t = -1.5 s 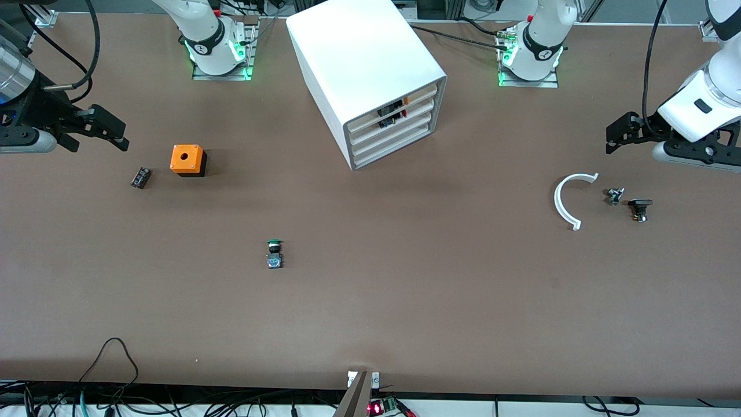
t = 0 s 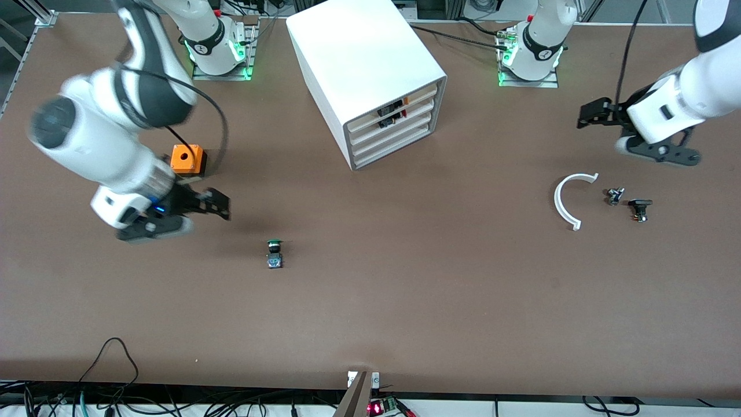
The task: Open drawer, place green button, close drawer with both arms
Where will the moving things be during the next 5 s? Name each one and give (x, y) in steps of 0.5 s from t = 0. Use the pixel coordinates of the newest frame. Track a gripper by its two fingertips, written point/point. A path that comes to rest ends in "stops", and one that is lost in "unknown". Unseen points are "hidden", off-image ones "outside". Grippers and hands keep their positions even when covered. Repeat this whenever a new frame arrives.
green push button: (274, 254) (274, 254) (274, 254) (274, 254) (273, 255) (264, 245) (262, 231) (276, 216) (289, 201) (324, 188) (372, 177)
white drawer: (379, 120) (379, 120) (379, 120) (379, 120) (379, 120) (379, 120) (379, 121) (379, 121) (380, 121) (389, 134) (401, 151)
robot's left gripper: (578, 124)/(618, 133) (531, 126)/(556, 142) (501, 140)/(512, 161) (467, 143)/(472, 160) (439, 142)/(441, 157) (425, 135)/(426, 148) (419, 124)/(420, 135) (412, 123)/(413, 128) (413, 125)/(413, 128) (427, 153)/(427, 156) (436, 171)/(437, 175)
robot's right gripper: (189, 225)/(226, 218) (236, 253)/(268, 247) (258, 259)/(288, 252) (268, 260)/(281, 257) (262, 266)/(275, 264) (258, 254)/(271, 255) (244, 233)/(259, 237) (244, 217)/(259, 223) (271, 201)/(286, 210) (316, 183)/(327, 194) (368, 176)/(377, 188)

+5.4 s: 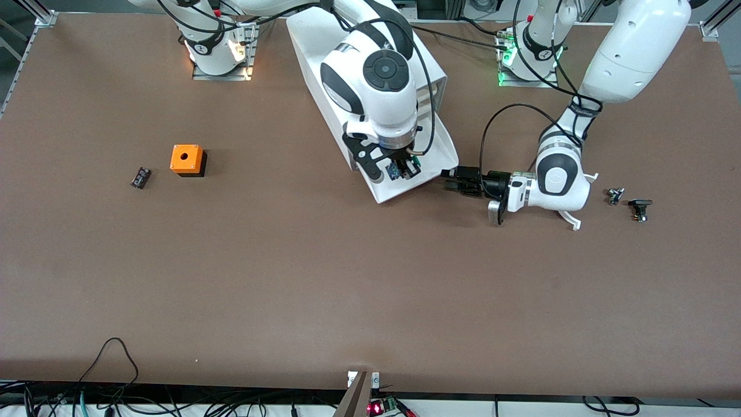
green push button: (402, 168) (410, 166) (417, 167) (418, 168) (418, 168) (418, 168) (418, 168) (418, 168) (417, 166) (416, 164) hidden
white drawer: (402, 152) (402, 152) (402, 152) (402, 152) (402, 152) (402, 152) (402, 152) (402, 152) (400, 150) (395, 142) (386, 130)
robot's left gripper: (440, 174)/(444, 184) (468, 174)/(478, 185) (512, 171)/(531, 181) (558, 171)/(591, 179) (590, 180)/(633, 187) (529, 220)/(567, 213) (462, 229)/(492, 216) (426, 217)/(453, 204) (410, 201)/(437, 189) (402, 182)/(429, 171) (394, 165)/(421, 155)
robot's right gripper: (395, 165)/(403, 176) (404, 161)/(412, 172) (411, 165)/(417, 175) (405, 163)/(421, 187) (355, 179)/(373, 209) (259, 191)/(288, 215) (167, 189)/(203, 199) (106, 167)/(149, 164) (101, 157)/(147, 151) (89, 150)/(136, 145) (76, 148)/(125, 143)

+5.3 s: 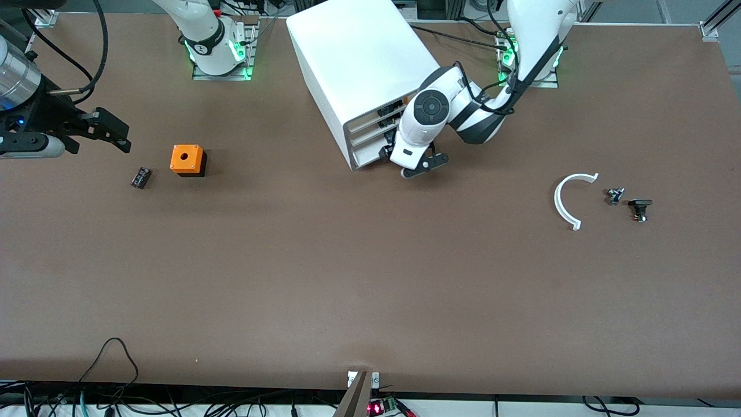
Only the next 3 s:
robot's left gripper: (388, 158)/(415, 147) (383, 150)/(410, 140) (389, 154)/(416, 143) (451, 176)/(485, 170) (538, 189)/(582, 191) (613, 179)/(663, 184) (620, 163)/(670, 167)

